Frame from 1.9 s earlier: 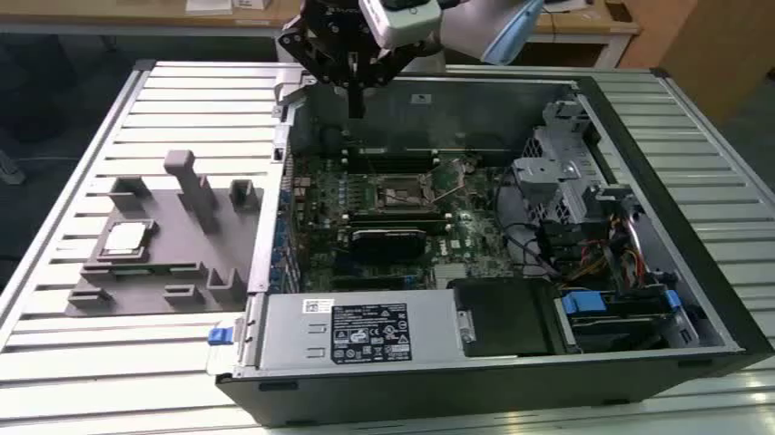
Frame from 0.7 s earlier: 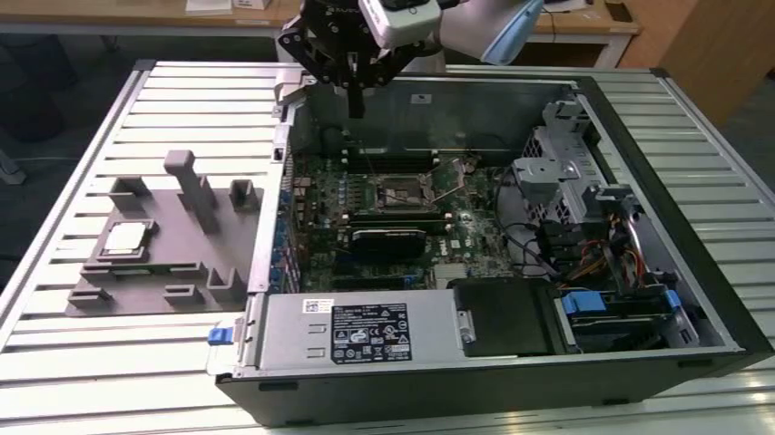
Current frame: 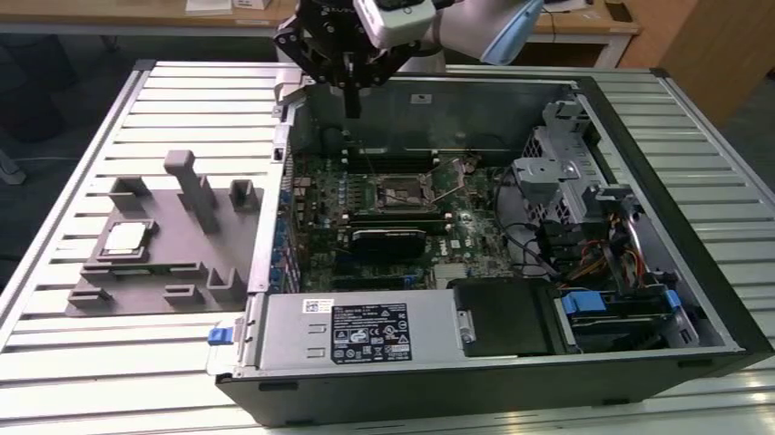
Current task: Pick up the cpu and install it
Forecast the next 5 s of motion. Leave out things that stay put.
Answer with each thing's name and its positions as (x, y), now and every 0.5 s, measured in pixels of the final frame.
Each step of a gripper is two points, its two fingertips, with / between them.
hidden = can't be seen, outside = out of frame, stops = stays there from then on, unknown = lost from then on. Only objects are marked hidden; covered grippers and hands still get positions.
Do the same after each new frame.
gripper: (354, 113)/(353, 113) (345, 113)/(345, 113) (337, 113)/(336, 113) (331, 114)/(330, 114) (324, 114)/(324, 114) (318, 114)/(318, 114) (313, 114)/(312, 114) (307, 114)/(306, 114) (301, 114)/(300, 114) (294, 114)/(293, 114) (287, 114)/(286, 114)

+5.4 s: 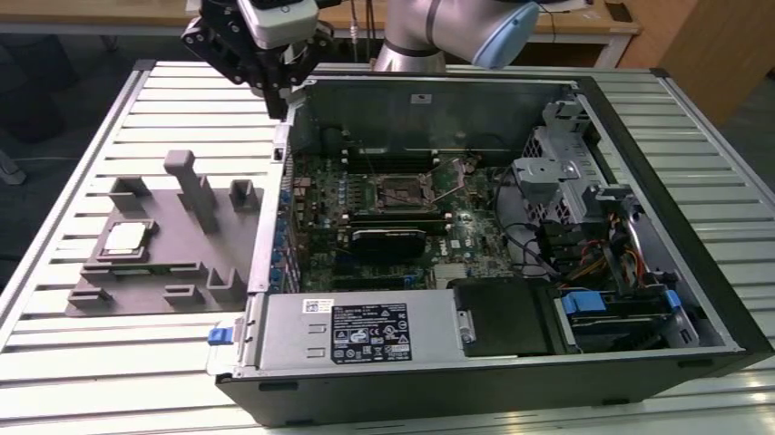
gripper: (280, 114)/(279, 114) (271, 114)/(271, 114) (263, 114)/(263, 114) (255, 114)/(255, 114) (247, 114)/(247, 114) (239, 114)/(239, 114) (232, 115)/(231, 115) (223, 115)/(223, 115) (214, 115)/(213, 115) (206, 116)/(205, 116) (196, 119)/(196, 119)

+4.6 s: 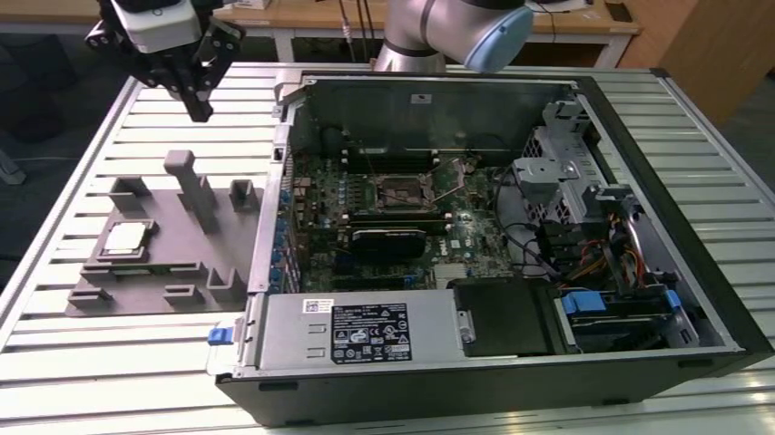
gripper: (204, 117)/(203, 117) (194, 119)/(194, 119) (184, 122)/(183, 122) (174, 124)/(173, 124) (163, 125)/(163, 125) (153, 127)/(153, 127) (145, 131)/(144, 131) (140, 137)/(139, 137) (136, 143)/(135, 143) (129, 149)/(129, 149) (123, 155)/(122, 155)

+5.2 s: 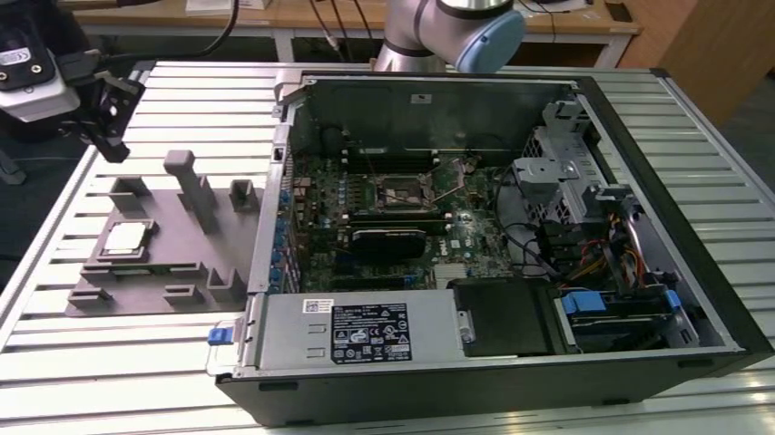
gripper: (121, 158)/(121, 157) (122, 163)/(121, 163) (122, 168)/(121, 168) (122, 169)/(122, 169) (122, 170)/(121, 170) (121, 171)/(120, 171) (119, 172)/(118, 172) (117, 174)/(117, 174) (116, 178)/(115, 178) (116, 182)/(116, 182) (116, 186)/(115, 186)

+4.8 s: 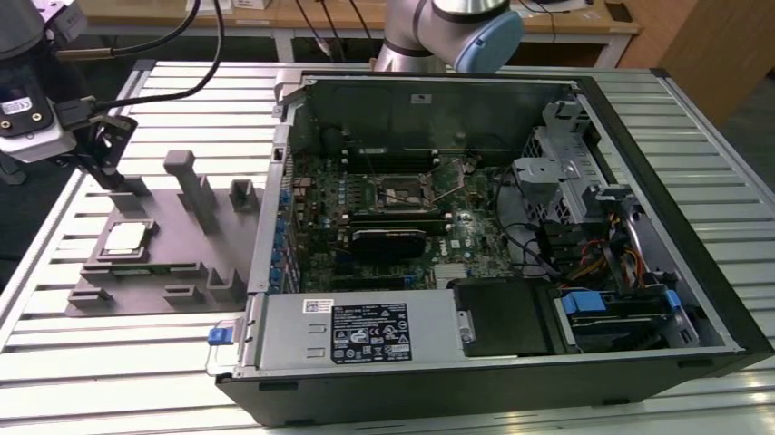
gripper: (116, 184)/(116, 184) (115, 188)/(115, 188) (114, 192)/(113, 192) (112, 196)/(112, 196) (112, 200)/(112, 200) (112, 204)/(112, 204) (113, 207)/(112, 207) (114, 211)/(114, 211) (116, 215)/(115, 215) (118, 219)/(117, 219) (120, 223)/(120, 223)

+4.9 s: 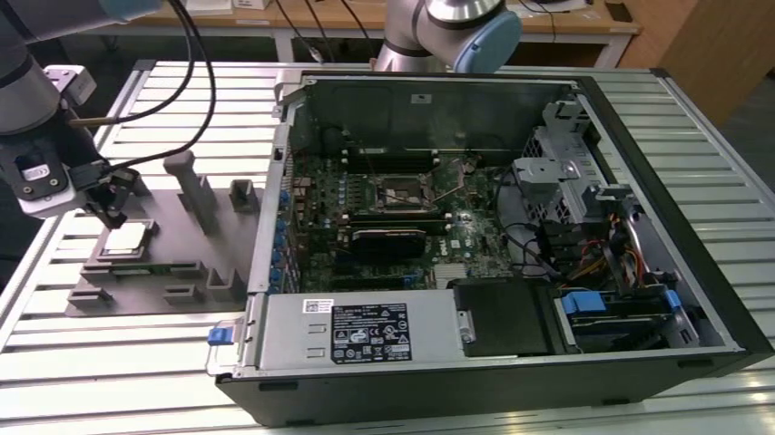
gripper: (120, 223)/(119, 223) (122, 226)/(122, 226) (124, 229)/(123, 229) (124, 231)/(123, 231) (125, 233)/(124, 233) (125, 234)/(124, 234) (129, 234)/(121, 234) (136, 234)/(113, 233) (141, 233)/(107, 233) stops

